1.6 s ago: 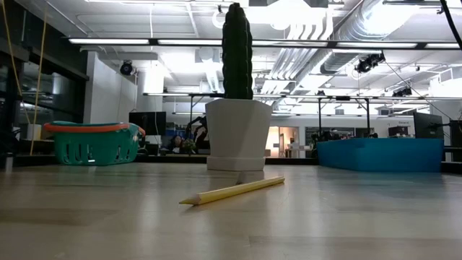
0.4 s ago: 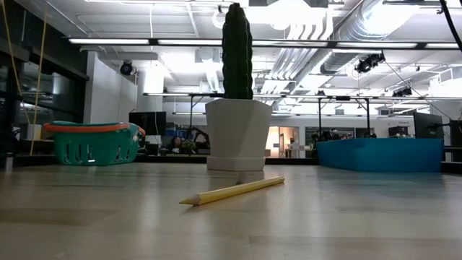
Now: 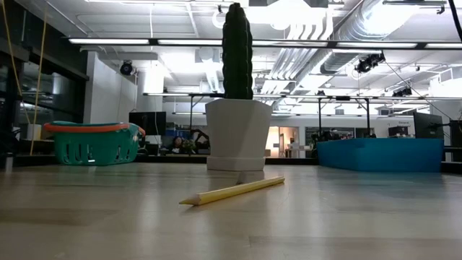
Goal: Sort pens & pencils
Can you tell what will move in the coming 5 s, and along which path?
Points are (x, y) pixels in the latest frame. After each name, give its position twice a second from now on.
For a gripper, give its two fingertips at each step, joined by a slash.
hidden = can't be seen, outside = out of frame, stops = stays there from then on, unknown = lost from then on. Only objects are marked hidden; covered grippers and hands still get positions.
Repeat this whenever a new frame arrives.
red pencil: hidden hidden hidden hidden (95, 13) (102, 35) (109, 61) (106, 78) (104, 96) (103, 110) hidden
robot's left gripper: outside outside outside outside (96, 11)/(96, 10) (91, 51)/(92, 51) (109, 74)/(110, 73) (112, 90)/(112, 90) (104, 111)/(105, 111) (96, 120)/(97, 120) (95, 125)/(96, 125)

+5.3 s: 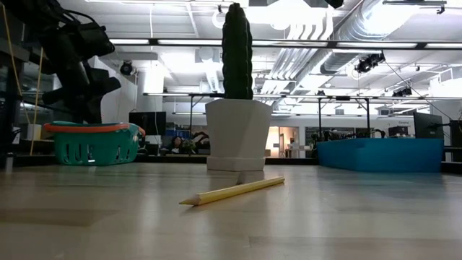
robot's left gripper: (95, 125)/(98, 124) (119, 104)/(124, 102) (129, 36)/(129, 31) (135, 22)/(135, 18) (158, 39)/(159, 34) (198, 47)/(200, 42) (177, 38)/(177, 32) (176, 57)/(178, 51) (194, 61)/(197, 55) (207, 59)/(212, 53) (203, 105)/(208, 100)
robot's right gripper: outside outside outside outside outside outside (320, 15)/(312, 34) (304, 1)/(297, 21) (313, 16)/(306, 34) stops

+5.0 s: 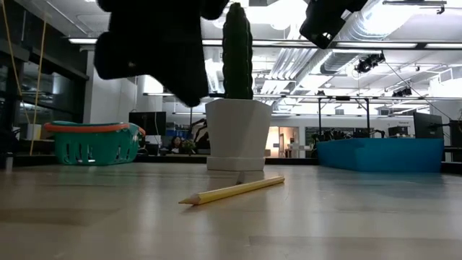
yellow pencil: (233, 191) (233, 191) (233, 191) (233, 191) (232, 191) (232, 191) (232, 191) (251, 193) (346, 204) (440, 214) (439, 214)
robot's left gripper: (203, 105)/(208, 100) (208, 142)/(214, 139) (202, 158)/(207, 156) (198, 185)/(203, 184) (194, 193)/(199, 192) (189, 195)/(194, 194) (201, 191)/(206, 190) (203, 189)/(209, 189) (207, 197)/(212, 197) (209, 205)/(214, 204) (235, 43)/(239, 40)
robot's right gripper: (315, 15)/(306, 32) (313, 15)/(305, 32) (313, 15)/(305, 32) (310, 18)/(302, 34) (310, 18)/(302, 34) (310, 18)/(302, 34) (309, 18)/(301, 34) (309, 18)/(301, 34) (309, 18)/(301, 34) (308, 19)/(301, 34) outside/(313, 7)

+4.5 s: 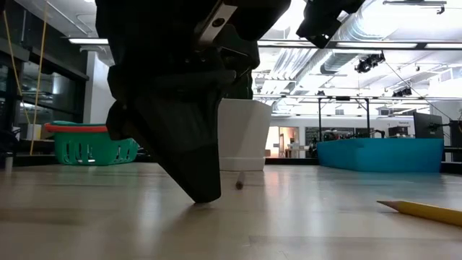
robot's left gripper: (209, 205)/(214, 204) (235, 43)/(239, 40) outside outside outside outside outside outside outside outside outside
robot's right gripper: (308, 19)/(301, 34) outside/(313, 7) outside outside outside outside outside outside outside outside outside

